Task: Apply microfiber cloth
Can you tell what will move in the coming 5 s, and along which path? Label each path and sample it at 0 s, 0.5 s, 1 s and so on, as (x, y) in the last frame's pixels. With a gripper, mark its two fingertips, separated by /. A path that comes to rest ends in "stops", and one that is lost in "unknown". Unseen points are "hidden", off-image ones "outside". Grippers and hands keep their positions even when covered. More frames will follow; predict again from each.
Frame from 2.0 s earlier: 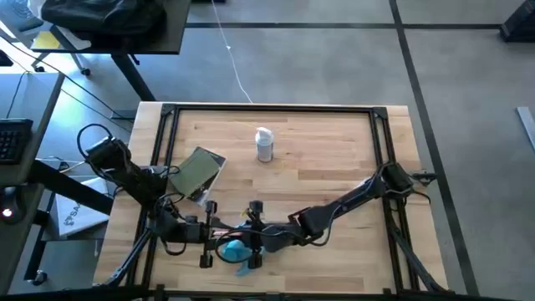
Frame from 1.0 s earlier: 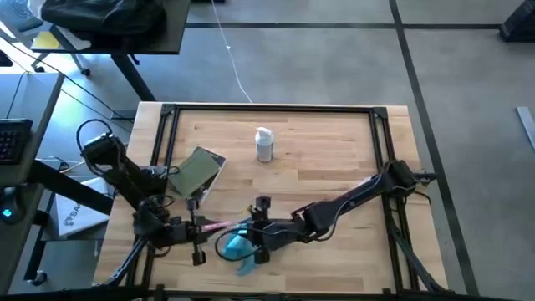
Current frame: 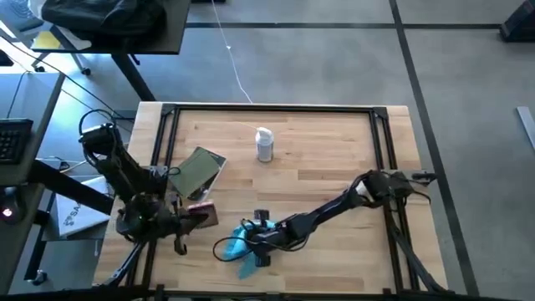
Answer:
smartphone with pink case: (202, 215) (215, 215) (219, 220) (220, 227) (221, 230) (221, 235) stops
blue microfiber cloth: (247, 247) (251, 195) (228, 212) (227, 215) (229, 227) (236, 218) (247, 207) (243, 204) (232, 210) (228, 208) (240, 204)
left gripper: (208, 215)/(206, 219) (221, 216)/(218, 218) (224, 220)/(221, 223) (223, 225)/(220, 228) (223, 228)/(220, 232) (223, 233)/(220, 236) (225, 235)/(221, 237) stops
right gripper: (246, 234)/(247, 240) (247, 193)/(251, 195) (223, 207)/(224, 212) (220, 210)/(221, 215) (219, 223)/(220, 228) (229, 209)/(230, 214) (239, 200)/(239, 205) (234, 205)/(234, 210) (224, 212)/(224, 217) (219, 210)/(220, 215) (230, 203)/(230, 208)

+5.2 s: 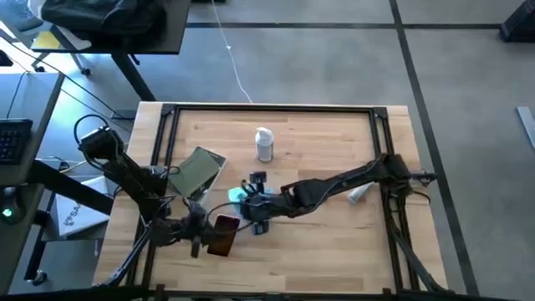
smartphone with pink case: (223, 235) (222, 234) (223, 229) (225, 222) (222, 226) (222, 222) (221, 230) (224, 235) (238, 227) (239, 222) (237, 229)
blue microfiber cloth: (249, 201) (233, 219) (236, 218) (232, 211) (245, 191) (234, 214) (243, 208) (251, 209) (254, 230) (255, 231) (251, 223)
left gripper: (227, 233)/(223, 236) (227, 232)/(223, 234) (227, 227)/(224, 230) (230, 221)/(227, 224) (226, 223)/(222, 227) (226, 222)/(222, 225) (225, 229)/(223, 233) (227, 233)/(226, 237) (235, 230)/(238, 227) (236, 227)/(238, 223) (235, 232)/(237, 228)
right gripper: (238, 199)/(239, 204) (227, 220)/(228, 225) (223, 218)/(224, 223) (217, 207)/(218, 212) (238, 191)/(238, 196) (225, 214)/(226, 219) (233, 208)/(235, 213) (240, 208)/(242, 213) (242, 226)/(244, 231) stops

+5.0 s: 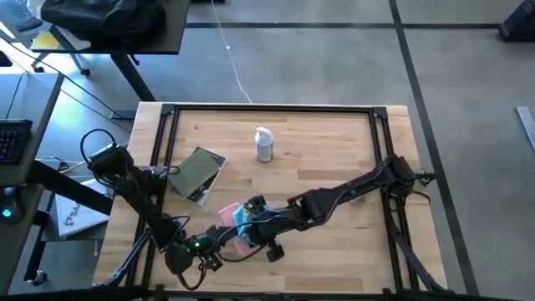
smartphone with pink case: (237, 229) (239, 229) (236, 230) (233, 238) (227, 251) (225, 240) (225, 241) (227, 238) (226, 236) (219, 238) (202, 246)
blue microfiber cloth: (251, 223) (252, 232) (262, 241) (253, 245) (241, 252) (253, 267) (267, 253) (270, 220) (271, 196) (270, 185) (270, 184)
left gripper: (235, 232)/(237, 228) (236, 232)/(238, 228) (237, 233)/(240, 230) (234, 242)/(238, 238) (227, 253)/(230, 250) (227, 242)/(231, 239) (227, 242)/(230, 237) (228, 237)/(230, 238) (227, 235)/(227, 239) (222, 236)/(219, 240) (206, 243)/(201, 249)
right gripper: (241, 224)/(243, 229) (239, 232)/(242, 237) (250, 236)/(252, 241) (243, 243)/(245, 248) (232, 250)/(234, 255) (243, 264)/(246, 269) (254, 237)/(256, 242) (261, 209)/(263, 213) (265, 188)/(267, 192) (267, 179)/(267, 184) (266, 178)/(267, 186)

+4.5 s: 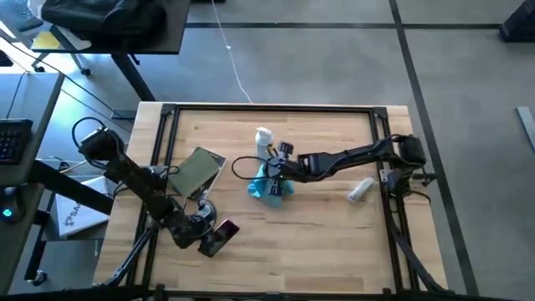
smartphone with pink case: (219, 238) (202, 246) (184, 254) (174, 259) stops
left gripper: (222, 236)/(219, 240) (206, 243)/(201, 249) (189, 251)/(184, 257) (184, 242)/(179, 251) (195, 210)/(193, 221) (205, 182)/(204, 193) (207, 170)/(205, 173) (204, 162)/(202, 165) (210, 169)/(209, 172) stops
right gripper: (267, 179)/(267, 184) (266, 178)/(267, 186) (265, 176)/(266, 188) (276, 167)/(275, 180) (304, 146)/(299, 159) (331, 131)/(323, 143) (348, 138)/(342, 149) (340, 157)/(338, 167) (337, 171)/(337, 174) stops

